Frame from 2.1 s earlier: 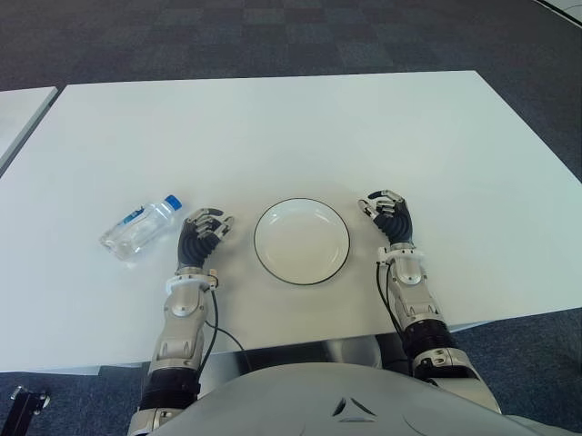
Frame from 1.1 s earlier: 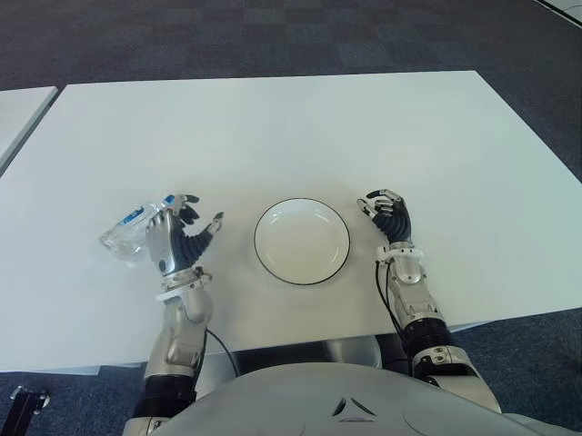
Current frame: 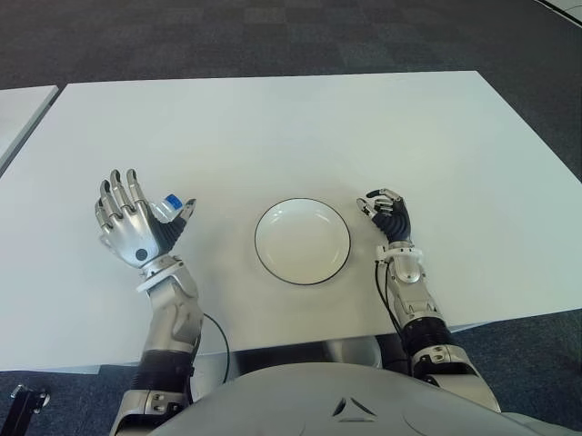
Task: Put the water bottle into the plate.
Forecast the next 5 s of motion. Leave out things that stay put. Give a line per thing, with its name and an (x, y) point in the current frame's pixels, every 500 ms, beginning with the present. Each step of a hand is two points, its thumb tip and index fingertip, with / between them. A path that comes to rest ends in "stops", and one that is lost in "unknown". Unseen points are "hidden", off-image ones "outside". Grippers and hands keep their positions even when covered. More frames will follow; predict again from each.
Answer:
clear water bottle with blue cap: (139, 229) (137, 226) (134, 223) (132, 220) (125, 222) (118, 225) (113, 227) (114, 229) (114, 229) (124, 229) (140, 230)
left robot hand: (194, 200)/(132, 170) (194, 202)/(138, 174) (195, 204)/(145, 178) (195, 206)/(151, 183) (183, 209)/(143, 188) (171, 211)/(134, 194) (162, 213)/(127, 198) (163, 210)/(127, 199) (163, 209)/(127, 198) (172, 209)/(136, 198) (187, 210)/(153, 197)

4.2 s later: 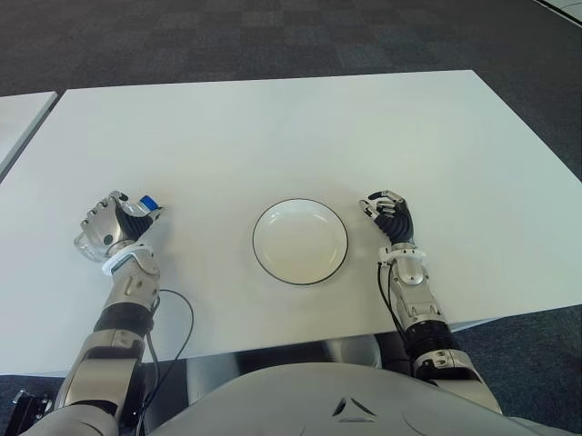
clear water bottle with blue cap: (115, 229) (130, 230) (146, 230) (164, 228) (184, 222) (205, 215) (224, 215) (240, 225) (218, 226) (186, 225) (186, 225)
white plate with dark rim: (301, 242) (301, 242) (301, 242) (301, 242) (301, 242) (301, 242) (304, 242) (311, 242) stops
left robot hand: (163, 208)/(126, 198) (178, 209)/(143, 198) (193, 210)/(159, 197) (209, 208)/(177, 193) (228, 202)/(197, 182) (246, 196)/(216, 171) (267, 196)/(240, 166) (290, 204)/(269, 170) (304, 212)/(286, 176) (315, 220)/(301, 183) (315, 226)/(303, 189)

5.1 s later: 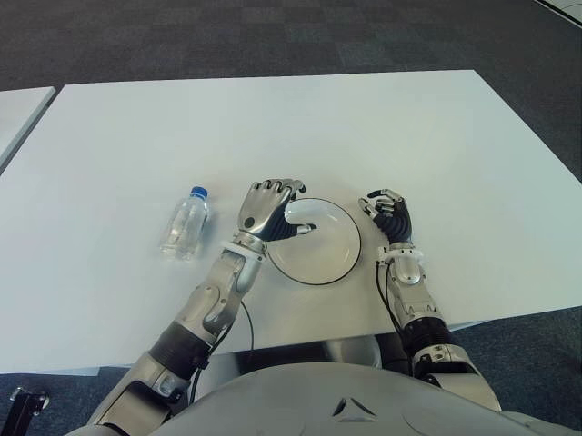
clear water bottle with blue cap: (185, 224) hidden hidden (188, 224) (189, 223) (191, 219) (193, 210) (196, 197) (198, 193) stops
left robot hand: (316, 227)/(304, 190) (287, 212)/(258, 168) (258, 199)/(212, 153) (228, 196)/(171, 171) (219, 207)/(163, 190) (221, 209)/(170, 193) (222, 206)/(177, 188) (223, 198)/(182, 175) (220, 199)/(188, 178) (224, 198)/(192, 178) (226, 197)/(194, 179)

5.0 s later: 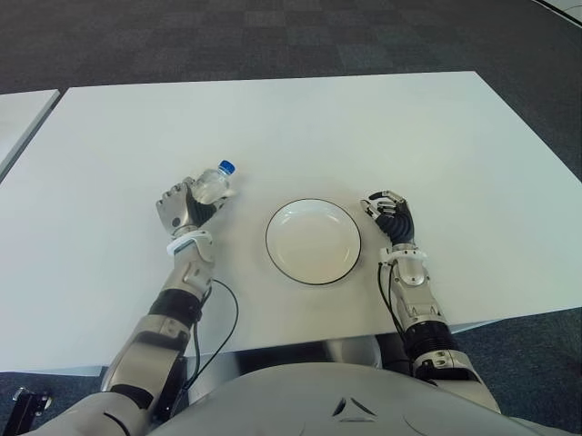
clear water bottle with blue cap: (202, 192) (208, 193) (213, 194) (236, 189) (270, 183) (298, 205) (310, 228) (312, 239) (310, 233) (309, 227) (310, 225)
left robot hand: (226, 197)/(194, 179) (235, 199)/(201, 180) (244, 202)/(207, 180) (264, 200)/(230, 172) (292, 200)/(263, 162) (315, 226)/(293, 184) (321, 249)/(307, 207) (321, 258)/(312, 219) (317, 253)/(310, 206) (311, 249)/(306, 194) (310, 242)/(300, 186)

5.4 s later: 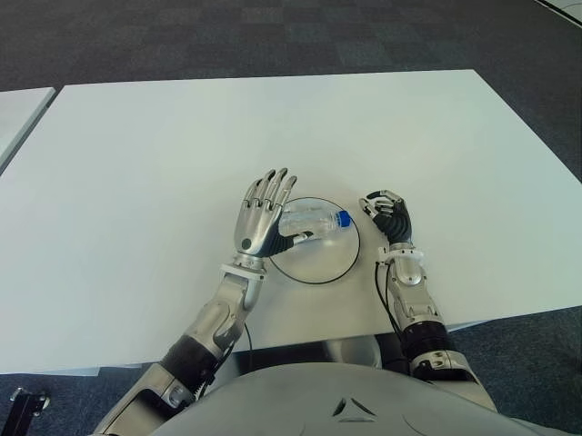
clear water bottle with blue cap: (310, 225) (310, 225) (309, 225) (305, 226) (302, 227) (298, 228) stops
white plate with dark rim: (312, 241) (312, 241) (312, 241) (306, 242) (301, 243) (297, 244) stops
left robot hand: (313, 233)/(295, 177) (301, 217)/(261, 164) (264, 205)/(236, 182) (252, 208)/(230, 194) (240, 211)/(224, 206) (242, 215)/(228, 210) (248, 219)/(236, 212) stops
right robot hand: (360, 199)/(366, 197) (359, 200)/(366, 198) (348, 202)/(354, 199) (337, 205)/(343, 202) (326, 209)/(332, 206) (322, 212)/(327, 207) (322, 211)/(327, 208) (327, 209)/(332, 206) (336, 206)/(342, 203) (346, 203)/(351, 201) (345, 204)/(351, 201)

